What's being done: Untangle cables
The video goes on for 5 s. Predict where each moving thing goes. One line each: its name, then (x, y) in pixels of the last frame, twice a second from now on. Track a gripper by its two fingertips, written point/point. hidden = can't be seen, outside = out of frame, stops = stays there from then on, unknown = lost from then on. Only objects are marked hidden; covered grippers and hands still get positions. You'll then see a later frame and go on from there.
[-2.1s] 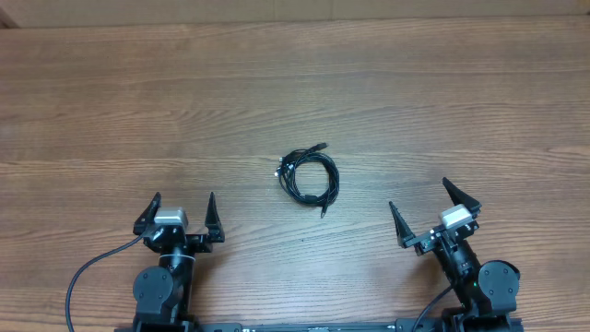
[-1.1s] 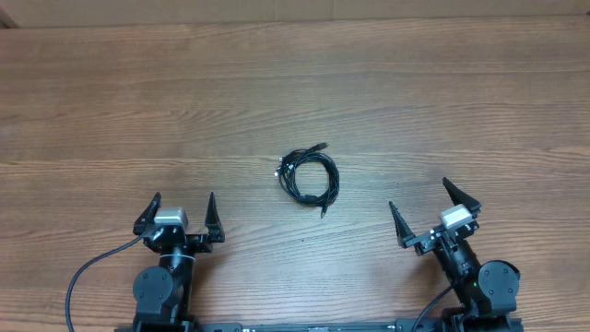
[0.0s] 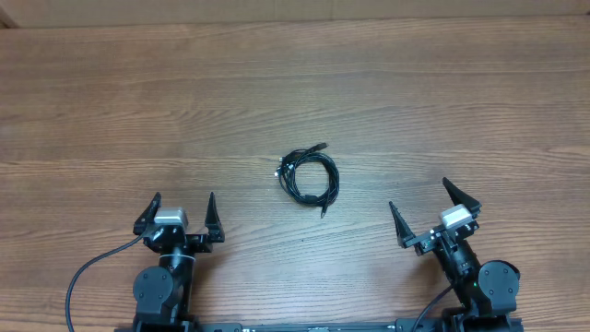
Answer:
robot's left gripper: (161, 195)/(211, 194) (161, 195)/(211, 194) (161, 195)/(211, 194) (161, 195)/(211, 194) (161, 195)/(211, 194) (161, 194)/(211, 194) (177, 194)/(226, 201) (184, 141)/(234, 154) (207, 102)/(254, 114) (244, 100)/(287, 103) (257, 128)/(303, 124)
robot's right gripper: (394, 202)/(441, 180) (394, 202)/(441, 180) (394, 202)/(441, 180) (394, 202)/(441, 180) (394, 202)/(441, 180) (394, 202)/(441, 180) (394, 202)/(441, 180) (394, 202)/(441, 180) (394, 202)/(441, 180) (394, 202)/(441, 180) (385, 209)/(424, 189)

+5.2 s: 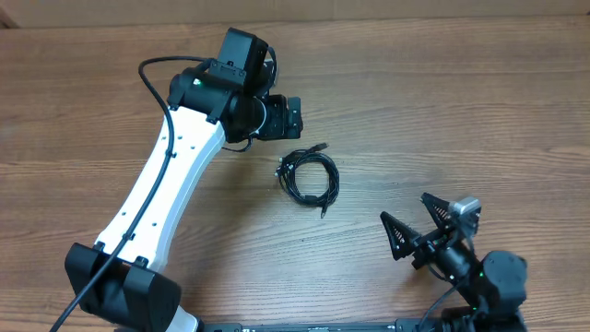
thin black cable with white tag: (309, 176) (309, 176) (312, 176) (322, 168) (330, 162) (335, 160) (327, 152) (345, 135) (306, 144) (307, 155) (307, 158)
black cable with silver plugs: (309, 176) (309, 176) (312, 176) (322, 167) (330, 161) (334, 159) (325, 150) (341, 134) (304, 142) (304, 151) (304, 153)
black USB cable: (310, 178) (310, 178) (313, 177) (323, 169) (331, 164) (335, 162) (328, 153) (344, 137) (305, 144) (307, 154) (307, 157)
robot's left gripper: (258, 130)/(300, 126) (267, 154)/(297, 150) (277, 170)/(292, 169) (303, 161)/(303, 161) (329, 147)/(329, 147) (334, 145)/(334, 145) (295, 138)/(295, 138) (292, 136)/(292, 136) (309, 129)/(309, 129) (311, 123)/(311, 123) (314, 122)/(314, 122)
robot's right gripper: (385, 212)/(422, 195) (394, 183)/(433, 177) (391, 183)/(431, 179) (390, 178)/(426, 177) (377, 170)/(400, 174) (346, 167)/(365, 172) (347, 161)/(347, 161) (358, 148)/(358, 148) (409, 133)/(421, 141) (356, 162)/(377, 161) (320, 186)/(338, 161)

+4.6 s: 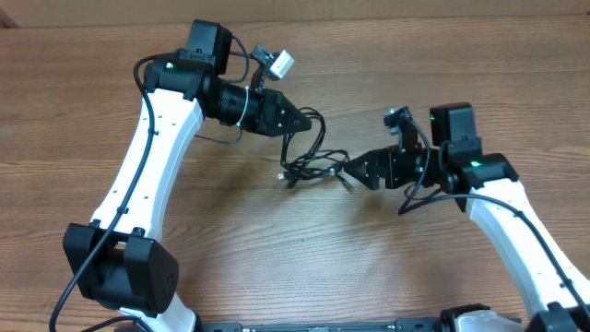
thin black cable with white tag: (310, 157) (306, 159) (307, 150) (316, 146) (319, 153) (315, 156) (313, 157) (313, 153) (315, 152) (314, 157) (326, 147)
black cable with silver plugs: (307, 152) (303, 153) (304, 148) (314, 144) (315, 150) (312, 154) (311, 155) (310, 150) (312, 150) (311, 155) (316, 144)
black USB cable: (311, 156) (306, 157) (306, 150) (315, 146) (317, 152) (314, 157) (313, 159) (313, 155) (314, 155) (313, 158) (322, 147)
robot's left gripper: (310, 124)/(310, 124) (314, 122)/(314, 122) (316, 121)/(316, 121) (324, 131)/(325, 131) (304, 129)/(304, 129) (301, 138)/(301, 138) (304, 137)/(304, 137) (303, 127)/(303, 127) (311, 132)/(311, 132) (311, 133)/(311, 133) (260, 131)/(260, 131)
robot's right gripper: (347, 167)/(371, 158) (317, 178)/(333, 156) (316, 143)/(336, 122) (335, 120)/(350, 115) (392, 146)/(392, 146) (360, 140)/(384, 162) (315, 138)/(332, 168) (316, 144)/(331, 173) (319, 128)/(332, 157) (332, 154)/(332, 154) (364, 132)/(364, 132)

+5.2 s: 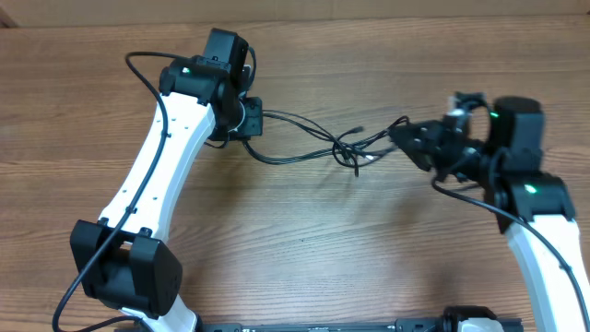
thin black cable with white tag: (330, 143) (329, 152) (309, 146) (299, 147) (298, 147) (298, 145) (299, 143) (307, 129) (286, 114) (270, 141) (284, 132)
black cable with silver plugs: (318, 140) (318, 146) (300, 139) (292, 139) (293, 140) (295, 139) (297, 139) (305, 121) (280, 107) (268, 138) (280, 124)
black USB cable: (325, 144) (326, 151) (306, 144) (296, 145) (296, 145) (298, 144) (299, 142) (307, 126) (287, 114) (284, 147) (303, 148)
robot's left gripper: (247, 131)/(247, 131) (219, 128)/(219, 128) (274, 115)/(274, 115) (284, 100)/(284, 100) (284, 117)/(284, 117) (289, 117)/(289, 117) (299, 114)/(299, 114) (306, 84)/(306, 84) (217, 50)/(217, 50) (185, 80)/(185, 80) (240, 65)/(241, 65)
robot's right gripper: (391, 134)/(391, 134) (492, 182)/(492, 182) (394, 163)/(411, 179) (325, 154)/(350, 171) (329, 155)/(354, 159) (301, 140)/(324, 142) (302, 133)/(323, 147) (316, 149)/(339, 166) (364, 182)/(391, 198) (418, 192)/(445, 209) (403, 113)/(434, 121)

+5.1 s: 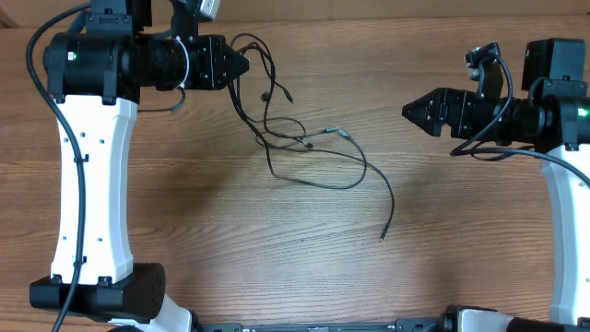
thin black cable with white tag: (288, 129) (306, 195) (313, 221) (313, 221) (313, 221) (313, 221) (313, 221) (317, 205) (323, 178) (378, 148) (454, 119)
black cable with silver plugs: (284, 120) (272, 182) (264, 208) (263, 208) (263, 208) (263, 208) (263, 208) (263, 208) (263, 208) (265, 208) (269, 207)
black USB cable: (309, 148) (291, 190) (281, 208) (280, 208) (280, 208) (280, 208) (280, 208) (280, 208) (280, 208) (283, 207) (300, 202)
robot's left gripper: (247, 66)/(248, 66) (300, 135)/(321, 137) (253, 117)/(280, 114) (258, 116)/(286, 114) (271, 113)/(299, 111) (271, 113)/(300, 111) (268, 111)/(299, 109) (268, 109)/(299, 107) (267, 106)/(301, 104) (263, 99)/(304, 98) (259, 103)/(302, 103)
robot's right gripper: (406, 113)/(439, 118) (412, 121)/(448, 131) (402, 142)/(436, 152) (373, 202)/(407, 209) (354, 225)/(381, 231) (348, 233)/(370, 235) (344, 235)/(360, 235) (354, 234)/(355, 234) (351, 132)/(351, 132) (490, 17)/(490, 17) outside

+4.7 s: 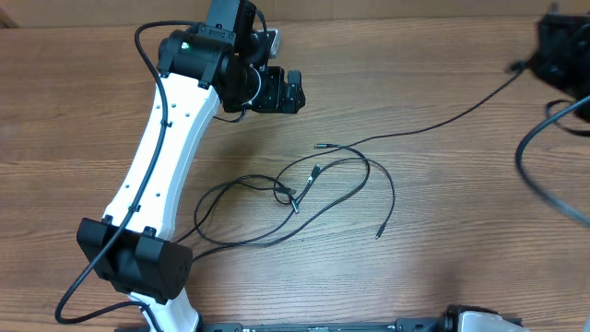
thin black cable with white tag: (396, 138) (476, 120) (544, 124) (518, 139) stops
black cable with silver plugs: (265, 208) (269, 208) (269, 210) (269, 210) (269, 210) (269, 210) (269, 210) (269, 210) (278, 201) (285, 146) (291, 124)
black USB cable: (284, 207) (300, 202) (300, 202) (300, 202) (300, 202) (300, 202) (300, 202) (300, 202) (308, 199) (314, 185) (314, 180)
robot's left gripper: (260, 102)/(303, 101) (259, 104)/(302, 104) (258, 106)/(301, 106) (259, 102)/(302, 103) (250, 95)/(290, 94) (209, 149)/(255, 134) (235, 246)/(269, 227) (234, 256)/(257, 237) (244, 229)/(244, 228) (261, 121)/(261, 121) (279, 67)/(279, 67)
robot's right gripper: (549, 25)/(549, 25) outside outside outside outside (543, 22)/(571, 56) (541, 23)/(572, 56) (526, 22)/(558, 54) (521, 31)/(554, 63) (473, 39)/(510, 62) (430, 53)/(463, 64)

